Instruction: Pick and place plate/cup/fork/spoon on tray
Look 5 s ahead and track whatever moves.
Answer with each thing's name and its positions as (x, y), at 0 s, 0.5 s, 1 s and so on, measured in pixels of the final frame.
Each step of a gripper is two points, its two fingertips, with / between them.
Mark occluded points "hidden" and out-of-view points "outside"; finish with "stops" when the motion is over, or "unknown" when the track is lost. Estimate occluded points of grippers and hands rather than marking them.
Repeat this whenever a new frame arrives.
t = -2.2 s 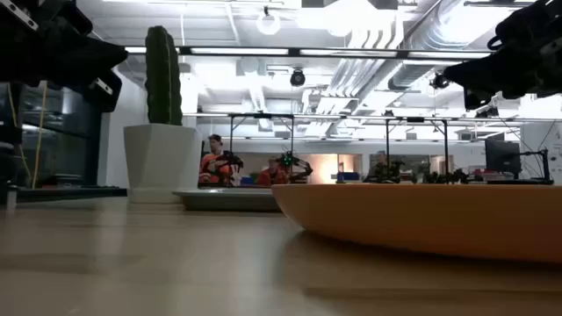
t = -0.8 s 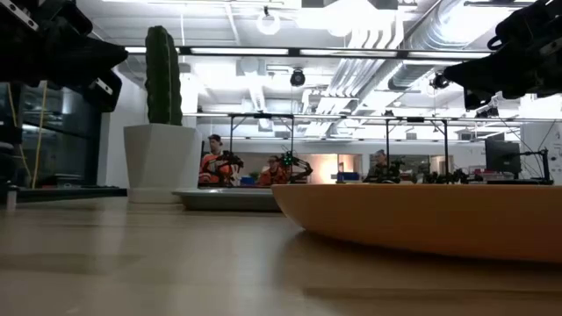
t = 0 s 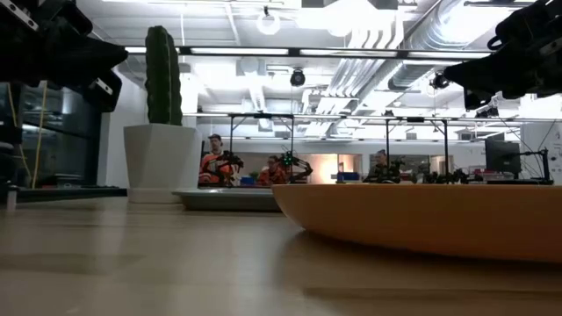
robot's right gripper: (442, 76)/(442, 76) (442, 76)/(442, 76) (442, 76)/(442, 76) (442, 76)/(442, 76) (442, 76)/(442, 76) (439, 78)/(439, 78) (454, 3)/(454, 3) outside (411, 73)/(425, 83) (439, 128)/(459, 130) (436, 127)/(454, 131)

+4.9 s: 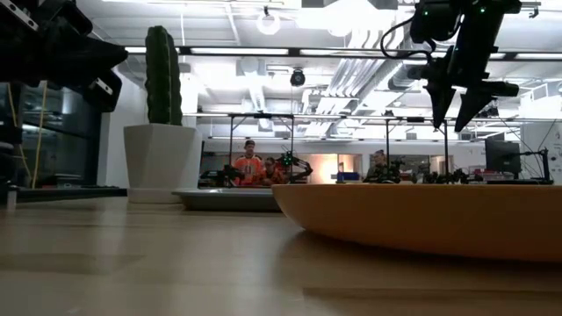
orange plate: (483, 221) (483, 221) (483, 221) (483, 221) (479, 184) (429, 53) (302, 134) (309, 175) (314, 186) (320, 188) (323, 190)
robot's right gripper: (438, 128)/(456, 131) (414, 84)/(427, 100) (439, 67)/(452, 91) (461, 182)/(471, 184) (461, 212)/(465, 212) (431, 78)/(431, 78) (363, 149)/(363, 149) (366, 186)/(366, 186) (377, 189)/(383, 191) (381, 167)/(392, 169) (423, 150)/(439, 151)

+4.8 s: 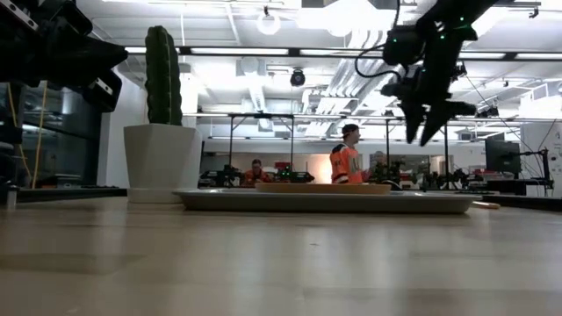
spoon with pale handle: (470, 203) (470, 203) (470, 203) (469, 203) (468, 203) (465, 175) (432, 131) (346, 99) (241, 102) (226, 154) (232, 180)
robot's right gripper: (411, 144)/(422, 146) (439, 167)/(461, 167) (455, 199)/(479, 199) (461, 210)/(484, 209) (470, 210)/(477, 210) (475, 187)/(477, 187) (428, 132)/(430, 132) (342, 101)/(344, 102) (240, 107)/(242, 109) (212, 171)/(215, 172) (227, 189)/(230, 190)

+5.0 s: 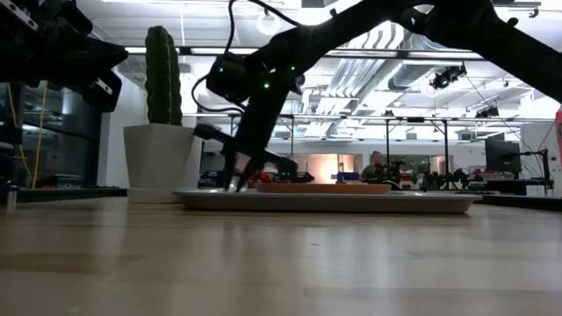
spoon with pale handle: (234, 179) (221, 185) (214, 189) hidden hidden hidden hidden hidden hidden hidden hidden
robot's right gripper: (230, 190)/(232, 191) (213, 182)/(216, 183) (213, 193)/(217, 195) (212, 194)/(219, 198) (209, 193)/(221, 200) (219, 180)/(233, 186) (253, 91)/(266, 100) (544, 65)/outside outside outside outside

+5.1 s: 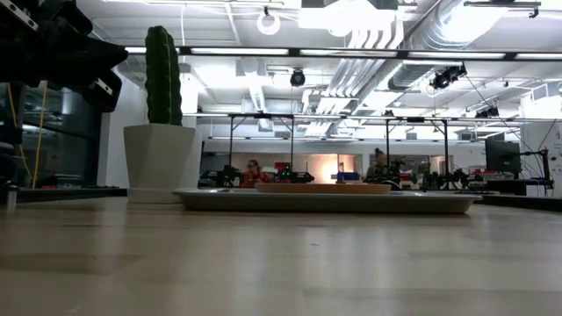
fork with pink handle: hidden hidden (532, 39) (292, 45) (246, 101) (244, 151) (247, 176) (247, 184) (246, 193) stops
robot's right gripper: outside outside outside (289, 42)/(290, 44) (237, 93)/(239, 94) (239, 176)/(241, 177) (244, 186)/(246, 186) (240, 197)/(243, 198) (240, 196)/(244, 197) (236, 195)/(247, 198) (222, 167)/(235, 171)

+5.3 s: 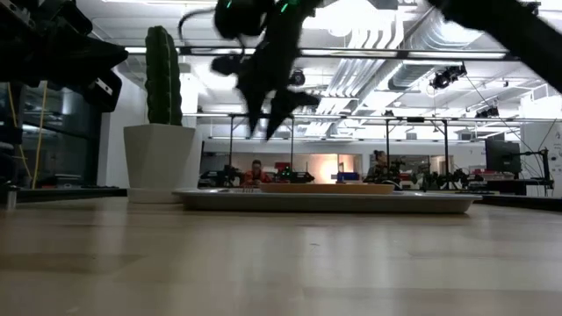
robot's left gripper: (120, 55)/(120, 55) (120, 55)/(120, 55) (120, 55)/(120, 55) (120, 54)/(120, 54) (124, 30)/(124, 30) (127, 8)/(126, 8) outside (93, 21)/outside (16, 78)/outside outside outside
robot's right gripper: (253, 137)/(266, 141) (372, 90)/(384, 98) (385, 1)/(387, 19) outside outside outside outside outside outside outside outside

